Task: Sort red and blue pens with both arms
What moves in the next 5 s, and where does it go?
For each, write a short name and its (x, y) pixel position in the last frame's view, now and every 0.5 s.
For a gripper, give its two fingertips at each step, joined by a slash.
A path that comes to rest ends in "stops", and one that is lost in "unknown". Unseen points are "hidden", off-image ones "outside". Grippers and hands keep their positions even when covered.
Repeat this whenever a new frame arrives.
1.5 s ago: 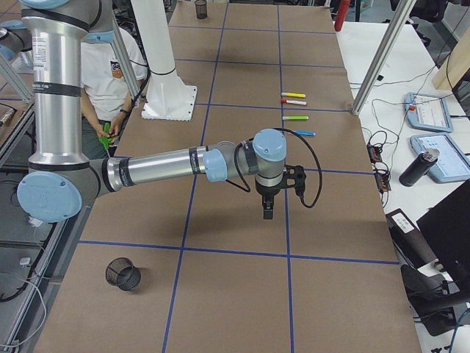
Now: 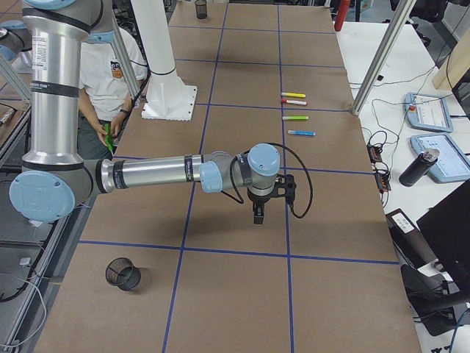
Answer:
robot's left gripper: outside/(262, 3) outside/(262, 4) (270, 15)/(268, 20) (275, 36)/(271, 43) (277, 55)/(274, 63) (290, 78)/(286, 88) (300, 92)/(295, 102) (304, 96)/(299, 105) (304, 99)/(301, 107) stops

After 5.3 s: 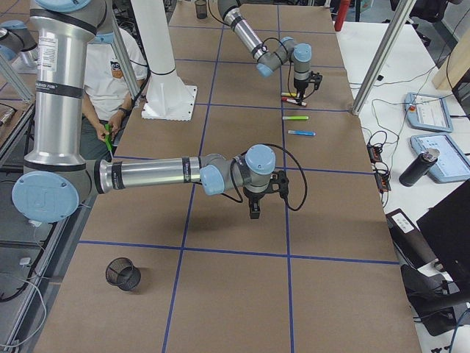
red-capped white pen: (294, 101) (290, 92) (286, 83) (283, 70) (281, 49) (279, 27) hidden hidden hidden hidden hidden
robot's left gripper: (302, 105)/(301, 107) (303, 104)/(303, 106) (299, 95)/(299, 96) (288, 72)/(288, 74) (278, 44)/(277, 45) (283, 27)/(283, 28) (277, 12)/(277, 13) (263, 0)/(263, 1) outside outside outside
robot's right gripper: (251, 192)/(253, 214) (252, 191)/(254, 213) (257, 186)/(259, 208) (264, 169)/(266, 190) (266, 158)/(267, 178) stops

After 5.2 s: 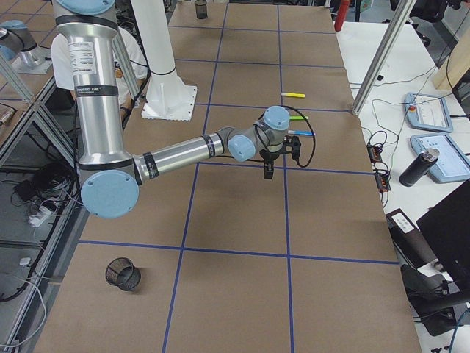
robot's right gripper: (266, 158)/(267, 177) (266, 158)/(267, 177) (266, 158)/(267, 177) (266, 158)/(266, 177) (266, 157)/(266, 176) (266, 155)/(265, 173) (266, 155)/(266, 174) (266, 156)/(266, 174) (266, 155)/(266, 174) (267, 155)/(266, 173) (269, 149)/(269, 167)

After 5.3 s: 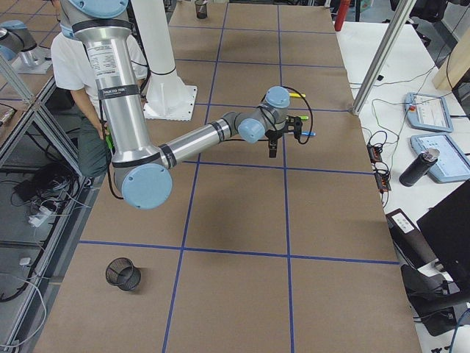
blue pen: (302, 133) (302, 133) (302, 133) (302, 133) (302, 133) (302, 133) (303, 133) (304, 133) (305, 140) (306, 160) (308, 179)
robot's left gripper: outside outside/(267, 1) (274, 6)/(272, 10) (273, 13)/(270, 17) stops
robot's right gripper: (272, 140)/(272, 157) (287, 128)/(286, 143) (299, 124)/(299, 138) (305, 126)/(305, 138) (307, 128)/(306, 137) (307, 130)/(306, 137) (306, 132)/(306, 137) (306, 133)/(306, 136) (313, 134)/(313, 136) (316, 150)/(315, 153) (313, 179)/(312, 182)

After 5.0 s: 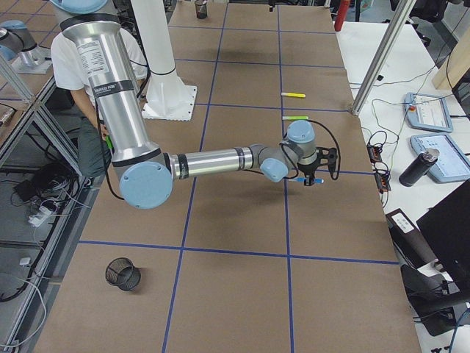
blue pen: (308, 180) (273, 208) (236, 231) (193, 245) (149, 259) (141, 259) (135, 259) (129, 260) (127, 264) (125, 269) (123, 272)
robot's right gripper: (312, 181)/(312, 184) (287, 210)/(287, 214) (238, 231)/(237, 237) (191, 250)/(190, 256) (159, 258)/(157, 263) (147, 257)/(145, 263) (144, 259)/(142, 264) (141, 262)/(139, 268) (138, 265)/(136, 271) (137, 265)/(134, 273) (141, 258)/(132, 279)

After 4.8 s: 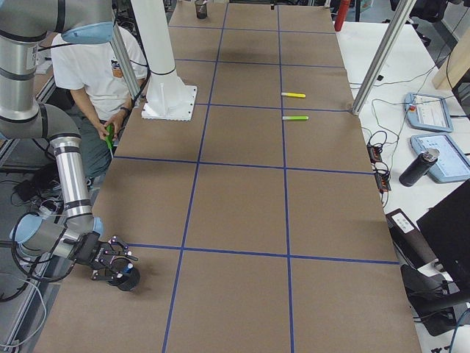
robot's left gripper: (275, 9)/(272, 13) (275, 9)/(272, 13) (274, 9)/(272, 13) (275, 8)/(273, 13) (277, 6)/(275, 12) (275, 7)/(273, 13) (272, 4)/(270, 10) (270, 1)/(268, 7) stops
robot's right gripper: (138, 261)/(132, 275) (146, 258)/(134, 286) (175, 262)/(165, 294) (233, 250)/(231, 281) (251, 227)/(254, 253) (246, 228)/(251, 252) (249, 229)/(255, 253) (250, 228)/(255, 253) (250, 229)/(255, 254) stops

